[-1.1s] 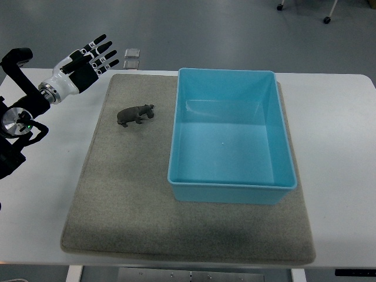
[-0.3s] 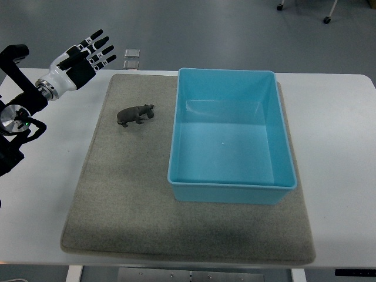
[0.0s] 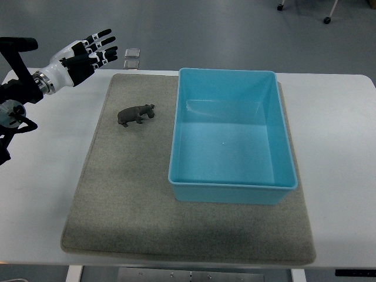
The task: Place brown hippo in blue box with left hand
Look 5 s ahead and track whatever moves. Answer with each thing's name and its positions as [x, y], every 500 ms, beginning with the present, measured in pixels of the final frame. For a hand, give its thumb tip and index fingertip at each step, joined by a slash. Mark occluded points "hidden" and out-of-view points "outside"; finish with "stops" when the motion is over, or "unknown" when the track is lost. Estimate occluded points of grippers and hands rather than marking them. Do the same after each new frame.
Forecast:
brown toy hippo: [135, 115] [135, 115] [135, 115] [135, 115] [135, 115] [135, 115] [135, 114] [136, 113] [136, 111] [133, 103] [142, 93]
black and white robot hand: [116, 53]/[110, 31] [127, 90]/[129, 49] [123, 121]/[137, 79] [129, 131]/[144, 89] [130, 129]/[145, 91] [132, 127]/[146, 93] [133, 124]/[146, 96] [133, 120]/[144, 101] [133, 118]/[143, 104] [129, 109]/[139, 95] [137, 100]/[149, 86]

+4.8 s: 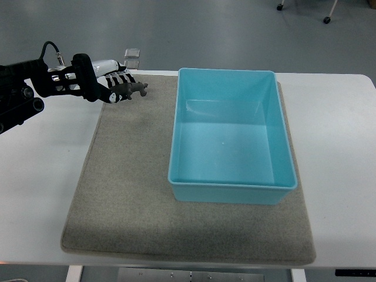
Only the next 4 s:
brown toy hippo: [129, 90] [161, 97] [193, 103] [219, 111] [217, 124] [215, 132] stops
black and white robot hand: [125, 97]/[135, 83] [156, 104]/[169, 90] [188, 110]/[202, 97] [213, 113]/[229, 96] [208, 101]/[226, 62] [191, 83]/[204, 33] [159, 60]/[158, 19] [133, 46]/[133, 16] [111, 34]/[112, 14]

